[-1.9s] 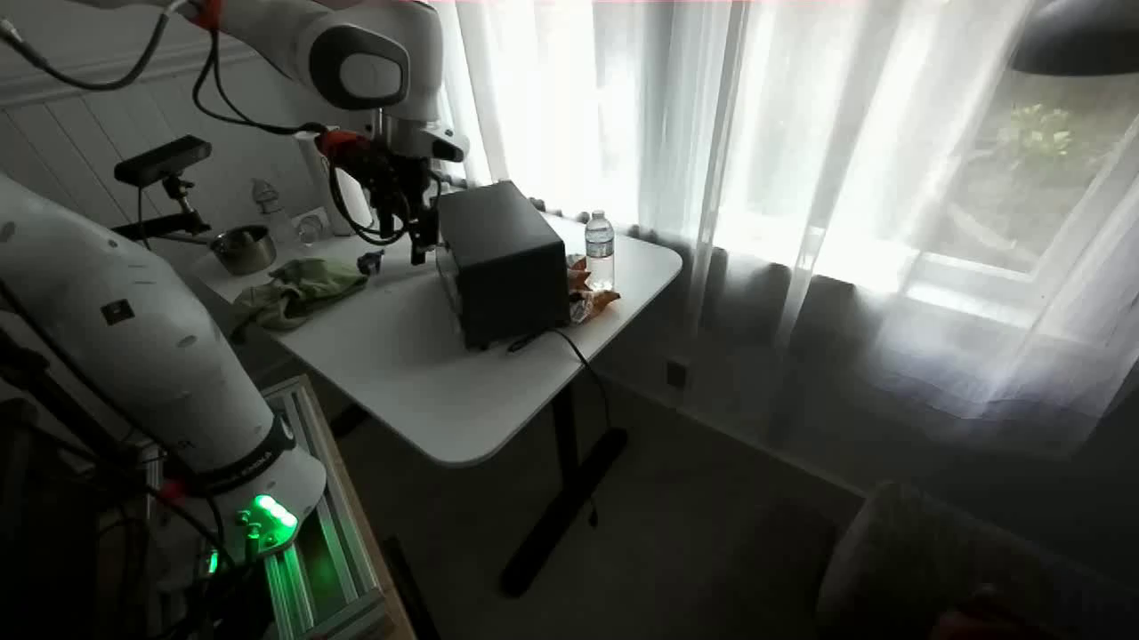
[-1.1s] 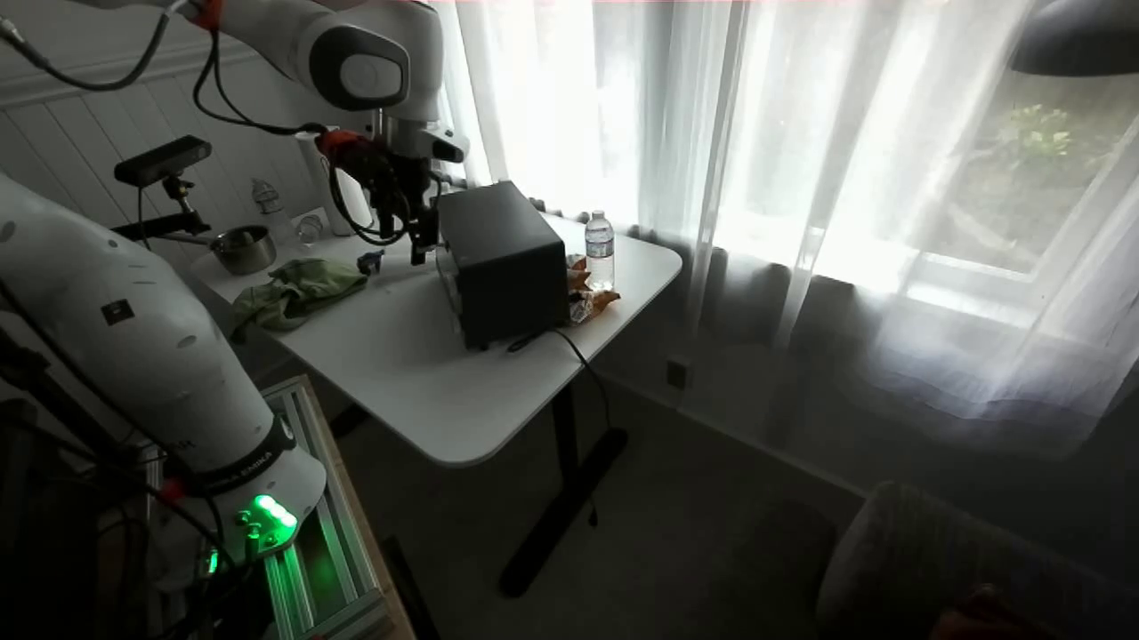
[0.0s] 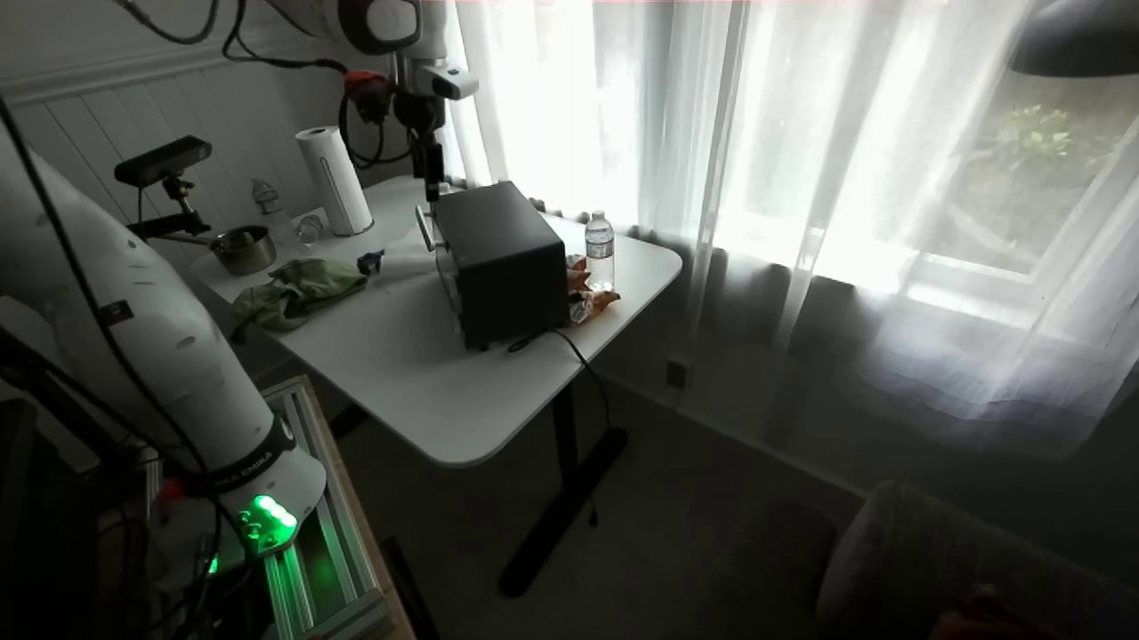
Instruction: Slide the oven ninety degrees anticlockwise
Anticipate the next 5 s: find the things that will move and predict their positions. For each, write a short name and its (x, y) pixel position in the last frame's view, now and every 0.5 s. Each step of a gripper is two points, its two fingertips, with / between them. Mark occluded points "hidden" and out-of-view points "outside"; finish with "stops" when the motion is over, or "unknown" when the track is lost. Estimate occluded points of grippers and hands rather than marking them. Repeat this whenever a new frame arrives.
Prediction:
gripper: (434, 199)/(422, 178) (459, 170)/(452, 143) (463, 169)/(456, 142) (489, 164)/(479, 140) (515, 171)/(503, 154) (525, 177)/(520, 172) (521, 178)/(521, 178) (517, 183)/(517, 183) (511, 182)/(511, 182) (516, 187)/(516, 187) (519, 195)/(519, 195)

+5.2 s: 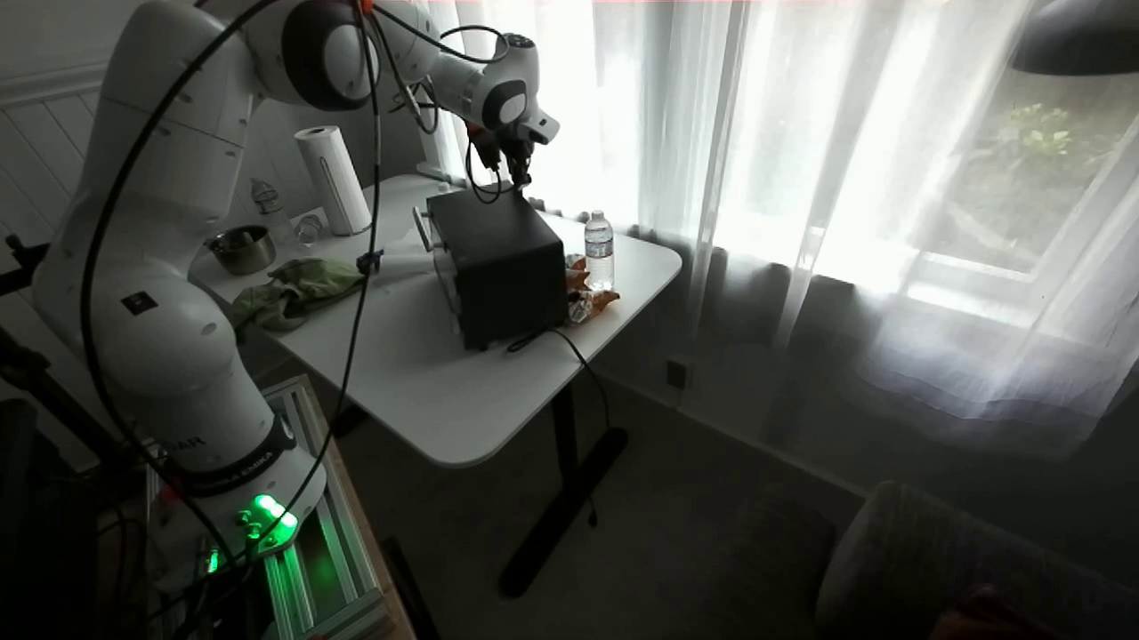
black toaster oven: (498, 265) (496, 264) (493, 263) (492, 263) (492, 263) (492, 265) (488, 263) (480, 263) (478, 263) (473, 264) (454, 268)
gripper: (518, 195)/(518, 195) (515, 195)/(515, 194) (513, 194)/(513, 194) (512, 195)/(512, 194) (509, 195)/(509, 195) (511, 196)/(511, 195) (506, 193)/(506, 193) (492, 195)/(492, 195) (490, 196)/(489, 196) (485, 196)/(484, 196) (454, 200)/(453, 200)

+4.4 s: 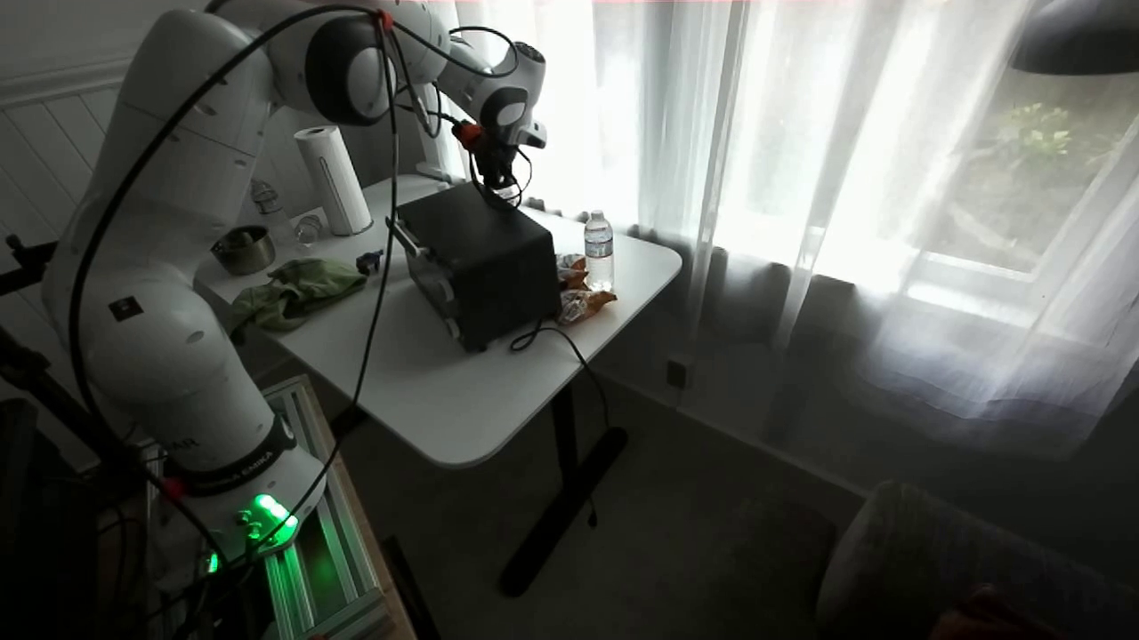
black toaster oven: (477, 263) (458, 267) (438, 271) (416, 276) (395, 286) stops
gripper: (487, 196)/(487, 196) (461, 199)/(460, 199) (431, 213)/(431, 212) (408, 222)/(408, 222) (389, 234)/(389, 234) (410, 236)/(410, 236) (448, 231)/(448, 231) (466, 201)/(466, 201) (452, 187)/(451, 187) (417, 210)/(417, 209) (386, 270)/(386, 270)

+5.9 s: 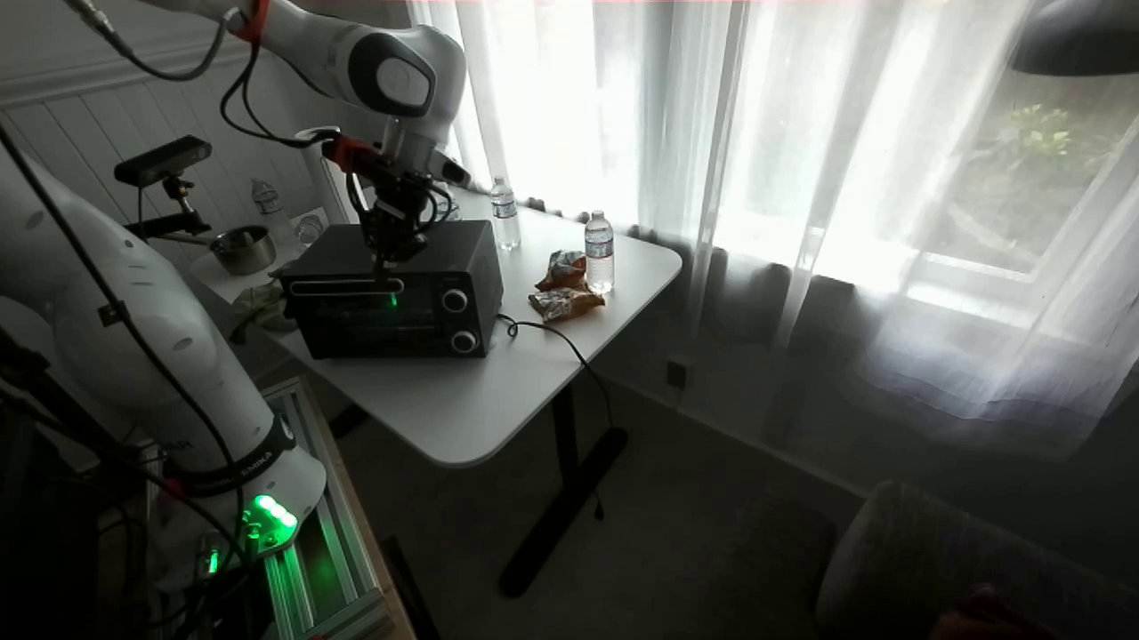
black toaster oven: (392, 288) (392, 288) (392, 288) (392, 288) (393, 288) (395, 287) (403, 282) (414, 276) (424, 268) stops
gripper: (382, 281)/(381, 280) (394, 292)/(393, 292) (419, 295)/(419, 295) (435, 287)/(435, 286) (440, 284)/(440, 284) (449, 285)/(448, 285) (463, 274)/(463, 274) (479, 260)/(479, 260) (492, 244)/(492, 244) (496, 239)/(495, 238) (493, 230)/(493, 230)

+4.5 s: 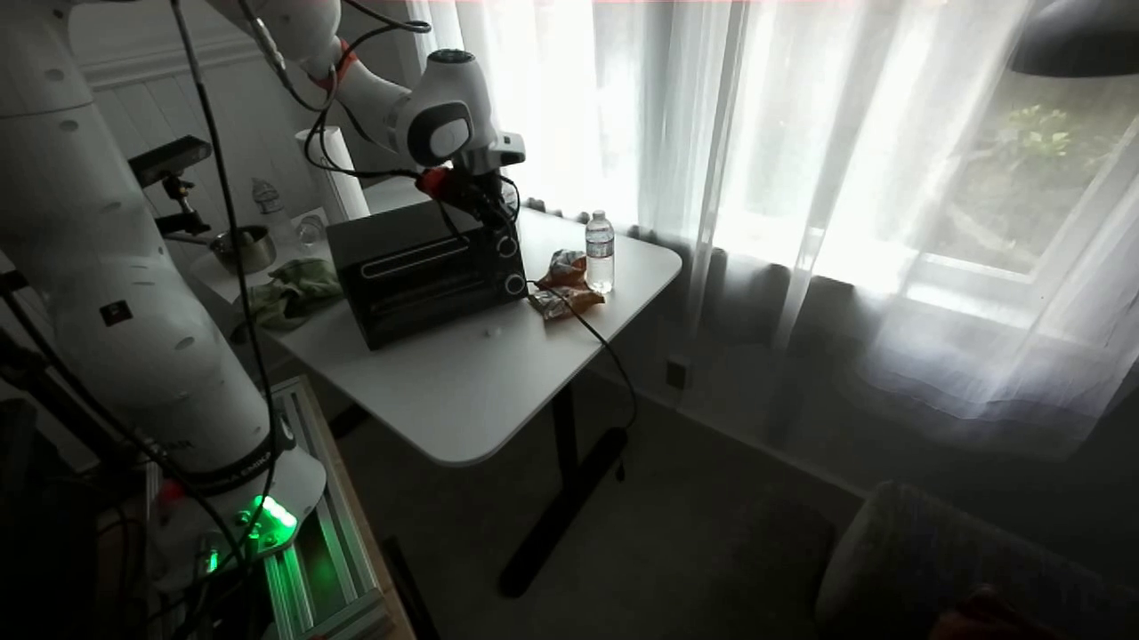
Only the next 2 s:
gripper: (496, 239)/(495, 238) (493, 232)/(493, 232) (476, 239)/(476, 239) (424, 238)/(420, 237) (407, 235)/(378, 226)

